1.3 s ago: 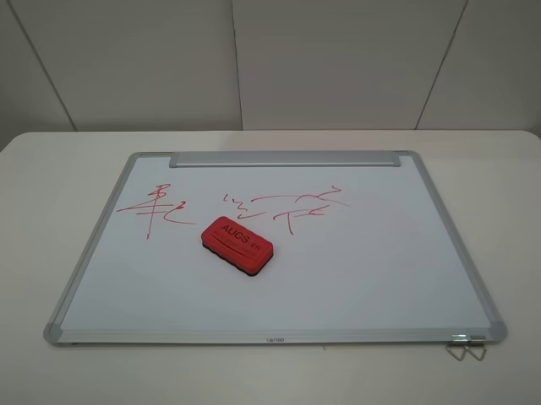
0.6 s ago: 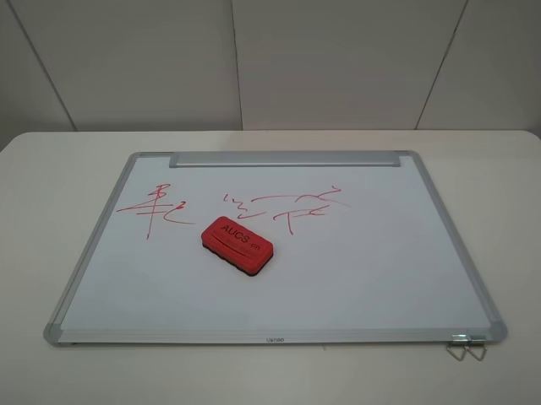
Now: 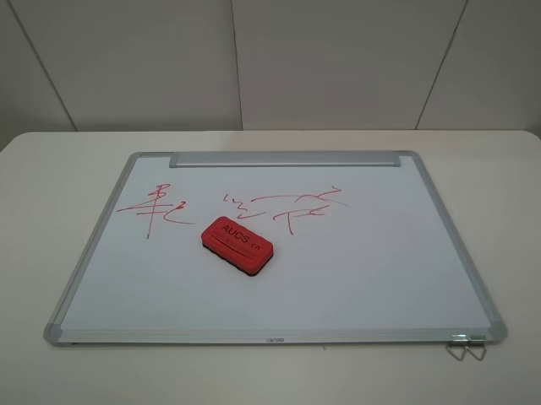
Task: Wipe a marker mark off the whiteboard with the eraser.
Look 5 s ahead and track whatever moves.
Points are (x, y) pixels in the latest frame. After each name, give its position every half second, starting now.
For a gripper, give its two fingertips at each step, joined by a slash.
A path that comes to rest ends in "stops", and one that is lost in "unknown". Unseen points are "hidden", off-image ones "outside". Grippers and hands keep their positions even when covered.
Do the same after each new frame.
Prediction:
red whiteboard eraser: (238, 246) (238, 246) (238, 246) (238, 246) (238, 246) (238, 246) (237, 245) (236, 245) (236, 245) (235, 239) (210, 214)
black robot gripper: outside outside outside (180, 214)/(198, 169) (205, 238)/(228, 196) (217, 252)/(245, 210) (221, 256)/(248, 216) (223, 258)/(246, 223) (225, 261)/(245, 229) (225, 255)/(242, 223) (215, 226)/(203, 201)

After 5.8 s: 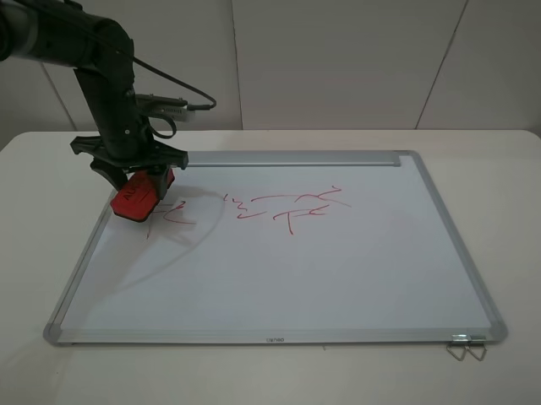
red whiteboard eraser: (142, 193) (129, 191) (131, 202) (129, 203) (138, 205) (166, 210) (172, 220) (148, 230) (150, 231) (184, 220) (157, 205)
black robot gripper: (161, 197)/(123, 189) (147, 195)/(112, 189) (148, 205)/(112, 199) (146, 207)/(110, 202) (156, 208)/(119, 203) (184, 214)/(148, 206) (190, 225)/(154, 216) (168, 236)/(129, 228) (169, 237)/(131, 228) (203, 227)/(165, 216) (176, 209)/(139, 203)

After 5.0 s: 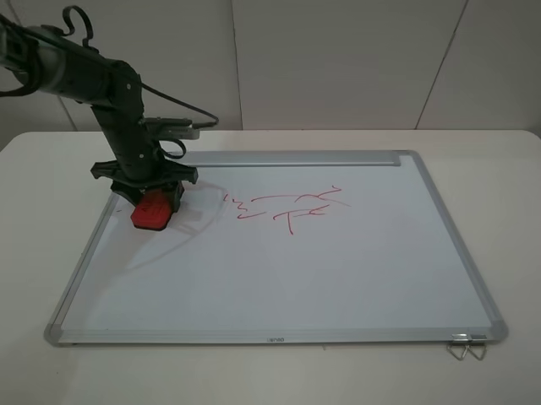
red whiteboard eraser: (157, 205) (147, 194) (174, 197) (166, 205) (131, 217) (117, 230) (121, 221) (128, 209) (143, 202) (163, 198) (165, 203)
black robot gripper: (176, 209)/(139, 203) (166, 198)/(130, 193) (192, 202)/(156, 195) (184, 210)/(148, 202) (151, 223)/(112, 216) (138, 236)/(97, 229) (142, 227)/(102, 220) (147, 214)/(109, 209) (161, 207)/(125, 202) (181, 204)/(145, 197) (184, 209)/(147, 202)

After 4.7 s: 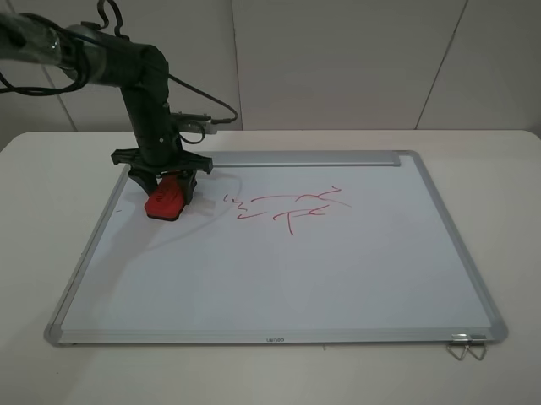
red whiteboard eraser: (170, 197) (163, 207) (155, 217) (145, 224) (123, 229) (114, 229) (122, 204) (136, 208) (144, 208) (129, 211) (112, 240)
black robot gripper: (188, 202)/(152, 195) (181, 213)/(145, 205) (175, 223)/(137, 216) (165, 230)/(126, 224) (145, 234)/(103, 230) (135, 235)/(93, 231) (142, 210)/(103, 206) (155, 214)/(116, 208) (164, 214)/(124, 207) (151, 216)/(108, 208) (136, 244)/(90, 239)

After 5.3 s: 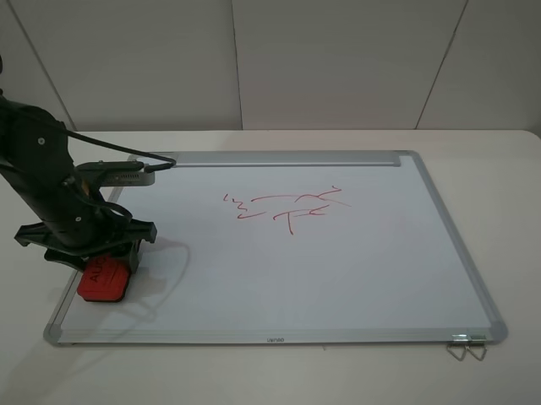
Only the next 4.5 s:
black robot gripper: (134, 270)/(87, 269) (136, 267)/(86, 269) (132, 239)/(71, 236) (49, 175)/(2, 173) outside outside outside outside outside outside

